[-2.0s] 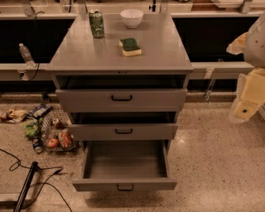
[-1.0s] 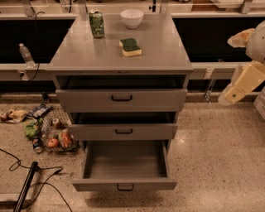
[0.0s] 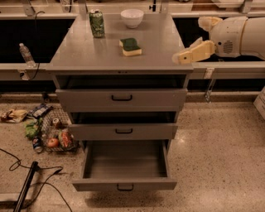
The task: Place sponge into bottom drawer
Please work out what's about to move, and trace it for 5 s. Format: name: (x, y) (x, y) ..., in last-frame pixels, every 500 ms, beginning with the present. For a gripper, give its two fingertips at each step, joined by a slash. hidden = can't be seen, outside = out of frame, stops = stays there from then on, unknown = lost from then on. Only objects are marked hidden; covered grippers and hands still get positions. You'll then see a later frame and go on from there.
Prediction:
robot gripper: (174, 59)/(200, 22) (171, 58)/(198, 22) (157, 61)/(188, 31) (141, 62)/(176, 38) (130, 56)/(166, 36) (129, 54)/(165, 35) (123, 51)/(157, 32) (118, 51)/(151, 33) (115, 52)/(147, 36) (117, 53)/(141, 40) (120, 51)/(131, 42)

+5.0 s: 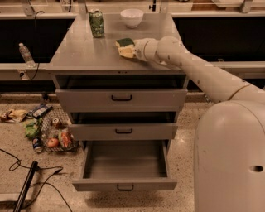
green and yellow sponge: (127, 46) (131, 44) (138, 48) (140, 56) (135, 61) (131, 75) (126, 94) (118, 120) (115, 130) (113, 138) (112, 147)
robot gripper: (120, 51)/(131, 42) (125, 50)/(137, 41) (133, 55)/(144, 45) (137, 63)/(147, 51) (134, 69)/(144, 57) (130, 83)/(140, 71) (127, 102)/(135, 90) (119, 128)/(126, 115) (115, 137)/(123, 125) (113, 144)/(120, 132) (113, 153)/(119, 141)

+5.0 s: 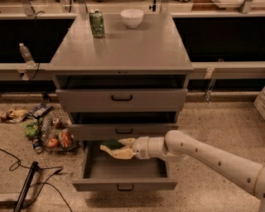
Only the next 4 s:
green and yellow sponge: (112, 147) (116, 155) (117, 157) (117, 159) (117, 162) (118, 163) (119, 161) (121, 163) (129, 169)
robot gripper: (113, 153)/(119, 141) (115, 162)/(121, 149) (116, 164)/(123, 151) (116, 165)/(122, 152) (116, 168)/(122, 156) (116, 169)/(123, 157) (116, 168)/(123, 156) (116, 169)/(127, 153) (117, 172)/(137, 148)

